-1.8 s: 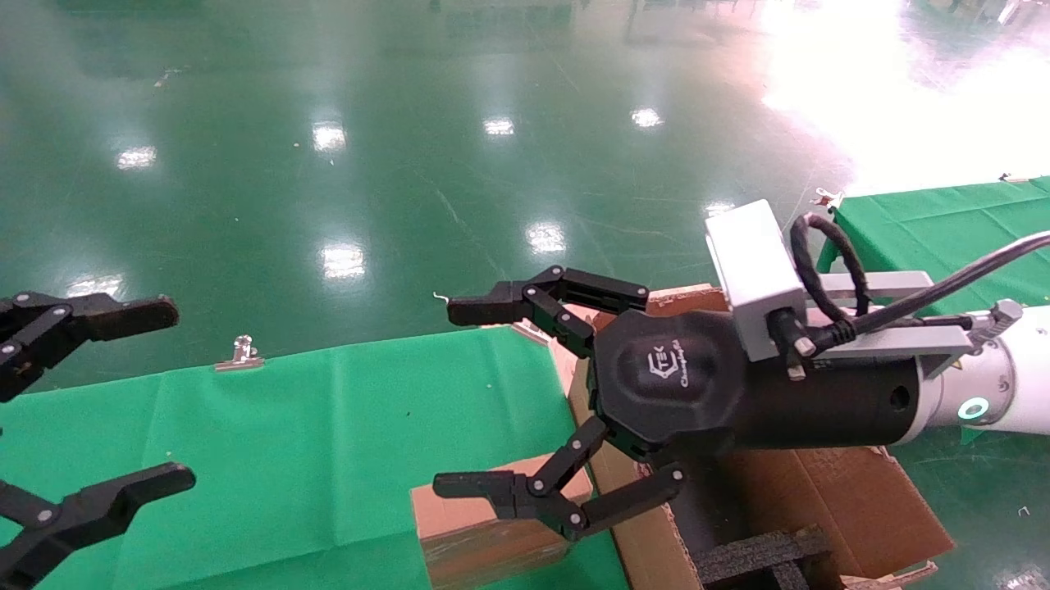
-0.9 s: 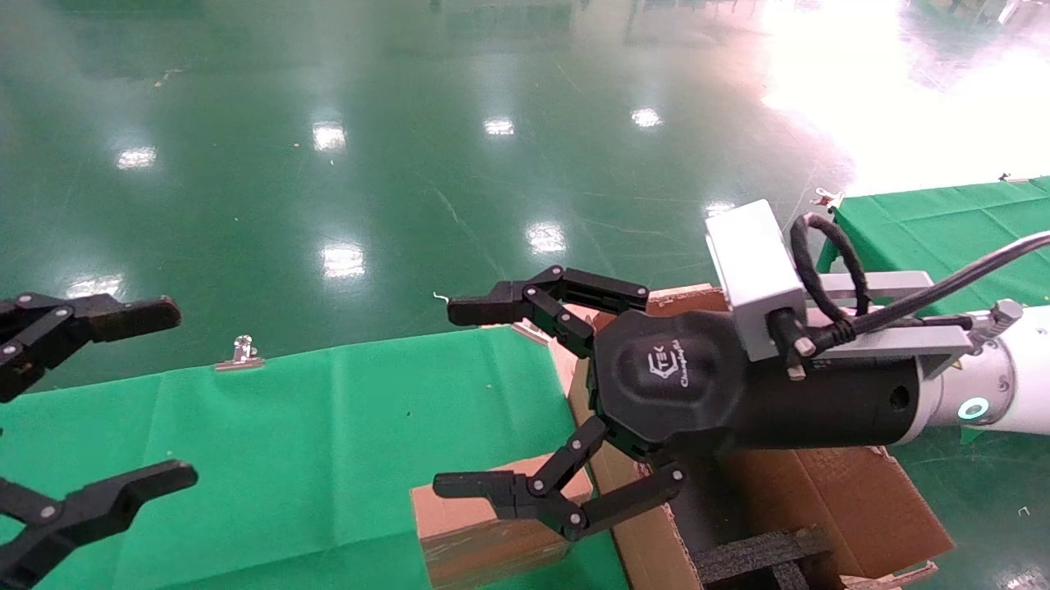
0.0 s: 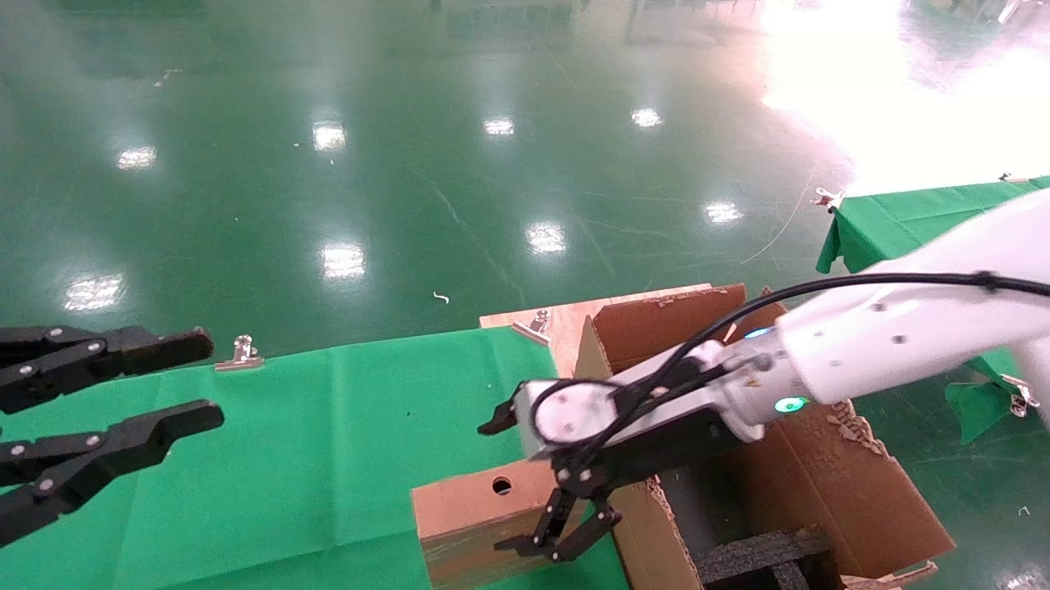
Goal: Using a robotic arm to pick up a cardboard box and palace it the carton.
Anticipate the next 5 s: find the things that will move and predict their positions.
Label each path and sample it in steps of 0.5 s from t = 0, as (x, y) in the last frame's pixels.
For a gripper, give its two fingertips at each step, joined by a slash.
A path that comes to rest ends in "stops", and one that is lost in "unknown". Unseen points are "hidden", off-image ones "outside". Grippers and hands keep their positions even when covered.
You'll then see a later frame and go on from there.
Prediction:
small brown cardboard box: (500, 521) (500, 521) (500, 521) (500, 521) (514, 432) (528, 342) (541, 252) (729, 290) (808, 325) (816, 357) (824, 390)
robot's left gripper: (83, 443)/(73, 362) (91, 411)/(87, 385) (91, 408)/(88, 387) (87, 432)/(79, 368) (68, 472)/(54, 345) (54, 492)/(39, 337) stops
robot's right gripper: (503, 539)/(487, 447) (530, 537)/(504, 458) (544, 535)/(514, 460) (538, 531)/(513, 467) (527, 518)/(513, 481) (522, 423)/(516, 399) (570, 262)/(567, 236) (744, 255)/(745, 232) (847, 332)/(852, 311) (841, 343)/(850, 326) (842, 369)/(858, 362)

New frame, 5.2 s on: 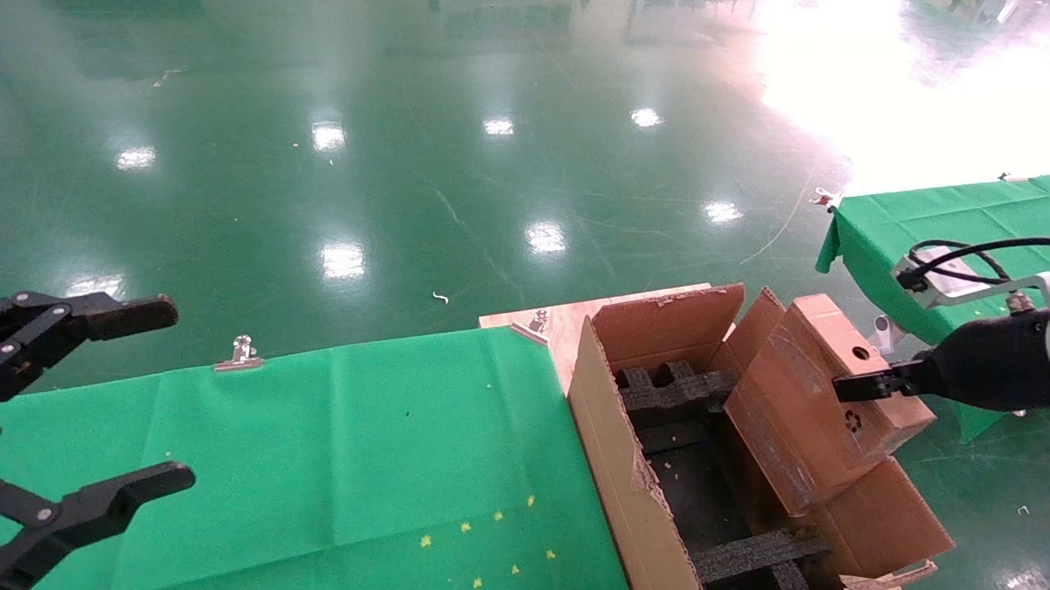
small brown cardboard box: (827, 403) (824, 390) (815, 400) (803, 409) (791, 427) (781, 442) (778, 456) (774, 464) (771, 465) (760, 462) (746, 475)
robot's right gripper: (842, 375)/(858, 370) (840, 370)/(857, 366) (829, 373)/(846, 370) (816, 382)/(830, 378) (797, 400)/(810, 396) (786, 422)/(798, 418) (780, 443)/(792, 439) (773, 459)/(784, 455) (772, 461)/(785, 458) (766, 438)/(794, 430) (706, 330)/(753, 318)

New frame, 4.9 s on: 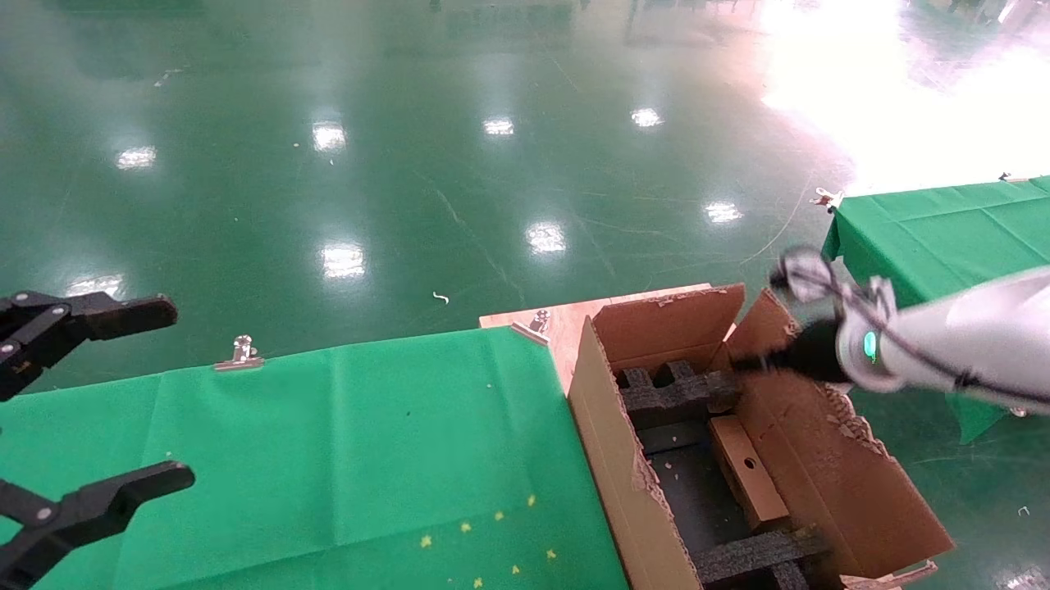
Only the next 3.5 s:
robot's right gripper: (727, 358)/(771, 347) (611, 244)/(666, 231) (591, 242)/(647, 227) (551, 305)/(600, 281) (497, 371)/(537, 327) (452, 425)/(479, 350) (437, 468)/(446, 341) (442, 478)/(446, 333)

